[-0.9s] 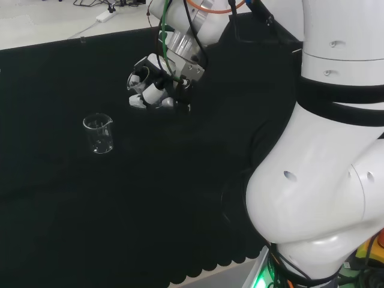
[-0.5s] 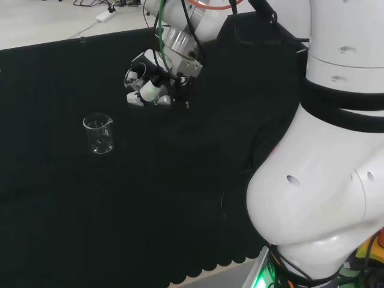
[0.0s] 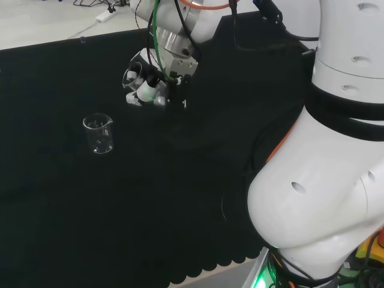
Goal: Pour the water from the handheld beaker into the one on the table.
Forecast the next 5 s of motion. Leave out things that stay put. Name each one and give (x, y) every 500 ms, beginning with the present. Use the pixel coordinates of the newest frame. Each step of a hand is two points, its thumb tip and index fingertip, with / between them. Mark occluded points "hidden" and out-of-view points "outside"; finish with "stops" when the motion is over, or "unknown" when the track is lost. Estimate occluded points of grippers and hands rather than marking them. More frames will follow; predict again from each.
clear glass beaker: (142, 85) (140, 84) (130, 88) (126, 89) (121, 92) (116, 93) (114, 94) (112, 96) stops
five-fingered robot hand: (131, 98)/(130, 76) (130, 97)/(129, 74) (122, 102)/(120, 78) (118, 104)/(115, 80) (113, 107)/(109, 83) (109, 109)/(105, 85) (110, 110)/(104, 87) (109, 112)/(102, 88) (109, 113)/(101, 90) stops

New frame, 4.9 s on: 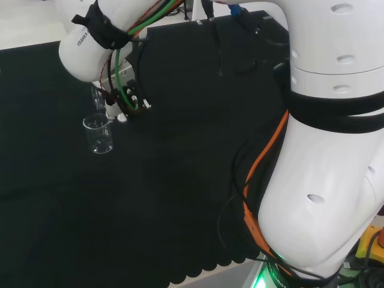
clear glass beaker: (111, 98) (111, 99) (110, 100) (110, 100) (108, 100) (106, 100) (104, 99) (103, 98) (103, 99) (104, 99) (107, 99)
five-fingered robot hand: (110, 115)/(101, 91) (110, 116)/(100, 92) (110, 117)/(100, 93) (110, 118)/(99, 94) (109, 119)/(98, 95) (108, 118)/(96, 95) (107, 118)/(95, 95) (107, 118)/(94, 95) (107, 118)/(94, 96) (108, 118)/(95, 96) (109, 117)/(97, 94)

